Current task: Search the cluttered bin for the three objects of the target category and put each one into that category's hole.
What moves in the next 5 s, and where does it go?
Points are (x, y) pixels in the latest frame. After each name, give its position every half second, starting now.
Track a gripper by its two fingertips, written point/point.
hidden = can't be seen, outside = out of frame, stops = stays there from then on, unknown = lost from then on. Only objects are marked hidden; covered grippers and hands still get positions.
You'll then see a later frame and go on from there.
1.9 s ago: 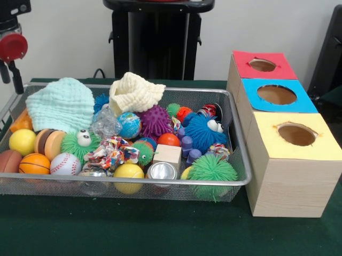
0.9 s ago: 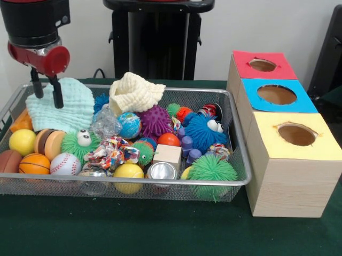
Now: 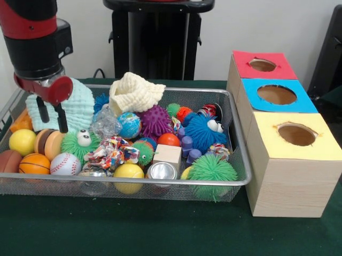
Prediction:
gripper: (59, 132)/(44, 125) (61, 144)/(46, 137) (56, 139)/(42, 131) (38, 110)/(24, 102) (26, 106)/(14, 98) (27, 121)/(14, 114) (19, 133)/(5, 125) (25, 117)/(12, 110) (44, 96)/(31, 89) (61, 100)/(47, 94) (73, 117)/(59, 112)

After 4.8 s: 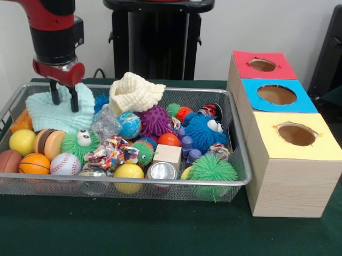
mint green cloth: (61, 108) (61, 110) (59, 111) (59, 111) (56, 109) (46, 98) (40, 80) (39, 64) (41, 48) (40, 35) (39, 31)
gripper: (70, 110)/(55, 104) (71, 119)/(56, 114) (66, 120)/(52, 115) (56, 120)/(56, 120) (51, 117)/(51, 117) (32, 87)/(32, 87) (22, 50)/(22, 50) (26, 33)/(26, 33) (31, 14)/(31, 14) outside outside

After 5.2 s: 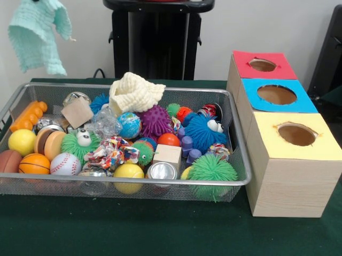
mint green cloth: (39, 31) (35, 34) (36, 36) (44, 38) (66, 43) (92, 47) (111, 48) (118, 48) (126, 50) (120, 50) (112, 78)
gripper: outside outside (25, 0)/(25, 0) (35, 3)/(35, 3) (58, 7)/(58, 7) (86, 11)/(86, 11) (108, 12)/(108, 12) (118, 13)/(118, 13) (122, 19)/(122, 19) (114, 19)/(111, 18) (116, 20)/(101, 14)

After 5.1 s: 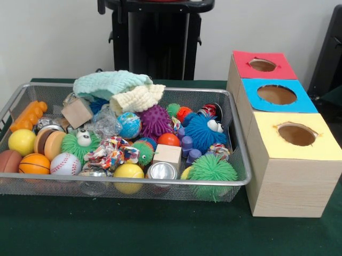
gripper: (116, 20)/(101, 14) (105, 21)/(91, 14) (75, 31)/(62, 24) (58, 47)/(45, 39) (48, 61)/(40, 57) (47, 63)/(47, 63) (52, 68)/(52, 68) (62, 94)/(62, 94) (66, 106)/(66, 106) (60, 107)/(60, 107) (50, 131)/(50, 131)

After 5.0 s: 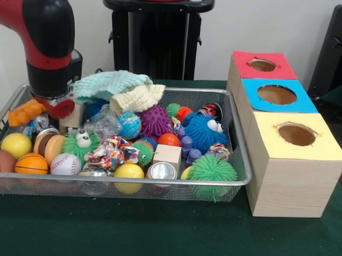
mint green cloth: (110, 85) (109, 88) (112, 88) (117, 90) (114, 91) (112, 92) stops
cream cloth: (136, 97) (136, 97) (137, 97) (141, 97) (143, 97) (140, 99) stops
wooden cube: (72, 115) (67, 117) (67, 116) (72, 120) (76, 124) (77, 125) (77, 125) (77, 125) (75, 124) (69, 121) (69, 121)
crushed metal can: hidden hidden hidden (65, 106) (65, 106) (65, 106) (65, 106) (65, 106) (64, 105) (60, 105) (56, 107)
crumpled clear plastic: (105, 124) (105, 124) (107, 124) (118, 125) (131, 124) (146, 120) (151, 115) (148, 113) (133, 115) (115, 128) (115, 128)
blue globe ball: (128, 125) (128, 125) (130, 126) (138, 127) (147, 127) (147, 128) (145, 129) (144, 129) (139, 128) stops
green spiky ball with eyes: (81, 146) (82, 147) (82, 147) (88, 148) (93, 148) (90, 147) stops
yellow tennis ball: (129, 178) (129, 178) (129, 178) (133, 178) (139, 179) stops
gripper: (50, 131)/(50, 131) (49, 138)/(49, 138) (59, 144)/(59, 144) (88, 147)/(88, 147) (110, 138)/(110, 138) (129, 133)/(129, 133) (133, 132)/(133, 132) (133, 133)/(133, 133) (103, 124)/(103, 124) (52, 105)/(52, 105) (21, 99)/(21, 99)

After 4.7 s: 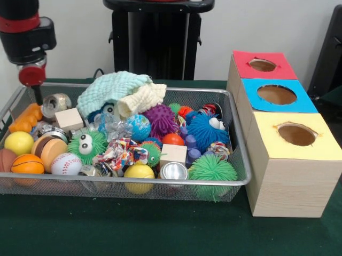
mint green cloth: (111, 91) (111, 91) (111, 91) (113, 92) (117, 91) (121, 90) (115, 90) (113, 90) (113, 91) (118, 91) (127, 89)
cream cloth: (140, 99) (140, 99) (140, 99) (141, 99) (143, 98) (143, 98) (143, 98) (143, 98) (143, 98) (144, 98) (148, 98)
wooden cube: (69, 121) (69, 121) (70, 122) (78, 126) (82, 128) (76, 124) stops
crushed metal can: (56, 106) (55, 107) (62, 107) (71, 106) (71, 108) (70, 108) (61, 109) (57, 110) stops
crumpled clear plastic: (115, 128) (115, 128) (115, 128) (120, 129) (123, 130) (118, 129) stops
green spiky ball with eyes: (88, 147) (88, 147) (88, 147) (92, 148) (95, 149) (92, 148) stops
gripper: (36, 101)/(36, 101) (19, 99)/(19, 99) (37, 107)/(37, 107) (68, 119)/(68, 119) (84, 115)/(84, 115) (102, 109)/(102, 109) (78, 103)/(78, 103) (59, 101)/(59, 101) (73, 106)/(73, 106) (91, 113)/(91, 113) (107, 111)/(107, 111)

